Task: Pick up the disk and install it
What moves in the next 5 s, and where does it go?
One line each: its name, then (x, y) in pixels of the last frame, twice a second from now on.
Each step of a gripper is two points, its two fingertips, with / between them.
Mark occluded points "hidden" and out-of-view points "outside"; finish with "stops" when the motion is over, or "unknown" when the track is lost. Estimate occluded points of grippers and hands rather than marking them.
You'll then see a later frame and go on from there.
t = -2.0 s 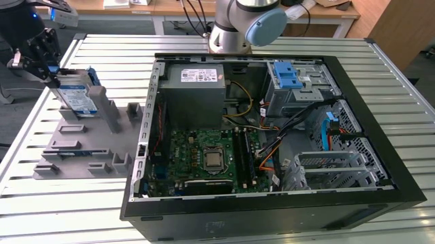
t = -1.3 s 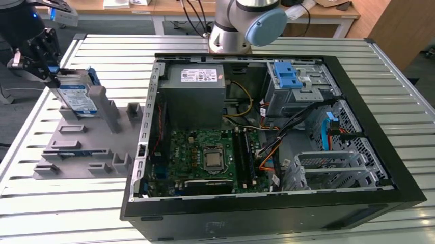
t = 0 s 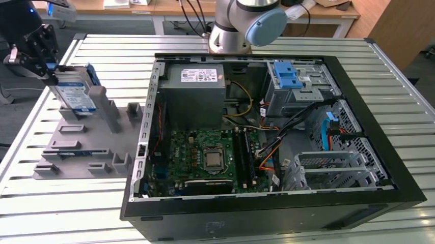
hard disk in blue caddy: (78, 91) (77, 89) (77, 88) (76, 87) (75, 86) (74, 84) (73, 81) (71, 78) (69, 75) (68, 72) (67, 72)
gripper: (57, 79)/(52, 87) (56, 77)/(51, 85) (55, 76)/(50, 84) (54, 75)/(49, 83) (53, 73)/(48, 81) (52, 71)/(47, 79) (51, 69)/(45, 77) (48, 66)/(43, 74) (46, 62)/(40, 70) (43, 59)/(37, 67) (43, 57)/(37, 65)

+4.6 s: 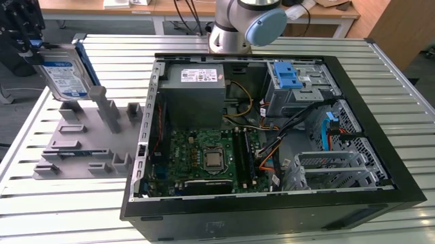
hard disk in blue caddy: (67, 72) (67, 72) (67, 71) (66, 71) (66, 70) (65, 68) (64, 66) (63, 64) (62, 62) (61, 60) (60, 58)
gripper: (43, 58)/(37, 66) (43, 57)/(37, 65) (43, 57)/(37, 65) (43, 57)/(37, 65) (43, 56)/(37, 64) (42, 54)/(36, 63) (41, 53)/(35, 61) (39, 50)/(33, 59) (38, 48)/(32, 56) (36, 45)/(30, 53) (34, 42)/(28, 51)

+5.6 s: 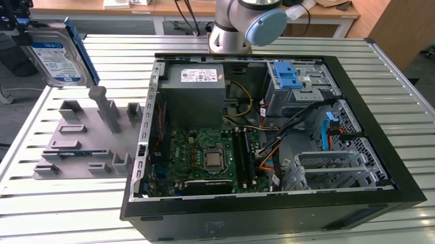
hard disk in blue caddy: (58, 55) (56, 52) (54, 48) (52, 45) (50, 41) (48, 38) (47, 35) (45, 31) (43, 28) (41, 25) (39, 22)
gripper: (32, 39)/(26, 48) (30, 36)/(23, 44) (28, 32)/(21, 41) (25, 29)/(18, 37) (23, 25)/(16, 33) (21, 22)/(13, 30) (18, 17)/(10, 25) (15, 12)/(7, 20) (12, 9)/(4, 17) (10, 5)/(2, 13) (8, 1)/outside

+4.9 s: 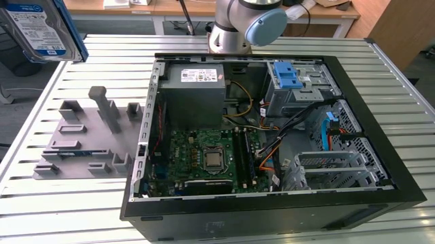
hard disk in blue caddy: (39, 22) (38, 20) (38, 19) (39, 19) (40, 20) (41, 21) (42, 22) (44, 23) (48, 24) (50, 24) (53, 24)
gripper: (8, 2)/outside outside outside outside outside (10, 0)/(1, 8) (11, 1)/(2, 9) (12, 2)/(3, 10) (16, 3)/(8, 11) (19, 3)/(11, 11) (21, 3)/(13, 11)

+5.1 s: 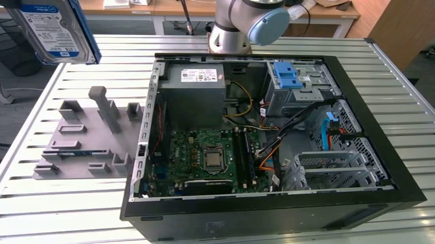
hard disk in blue caddy: (53, 24) (55, 24) (57, 24) (59, 24) (61, 24) (62, 24) (64, 24) (66, 24) (68, 24) (70, 24) (72, 24)
gripper: (22, 3)/(13, 11) (24, 3)/(15, 11) (25, 3)/(17, 11) (27, 3)/(19, 11) (30, 3)/(22, 11) (32, 3)/(24, 11) (34, 3)/(26, 11) (36, 3)/(29, 11) (38, 3)/(31, 11) (41, 3)/(33, 11) (43, 3)/(35, 11)

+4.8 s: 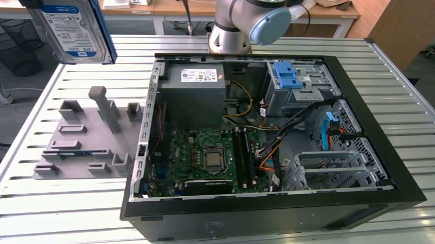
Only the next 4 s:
hard disk in blue caddy: (71, 24) (73, 24) (75, 24) (77, 24) (79, 24) (81, 24) (83, 24) stops
gripper: (42, 3)/(35, 11) (44, 3)/(36, 11) (46, 3)/(39, 11) (48, 3)/(41, 11) (51, 3)/(44, 11) (53, 3)/(47, 11) (55, 3)/(49, 11) (57, 3)/(51, 11) (59, 3)/(53, 11)

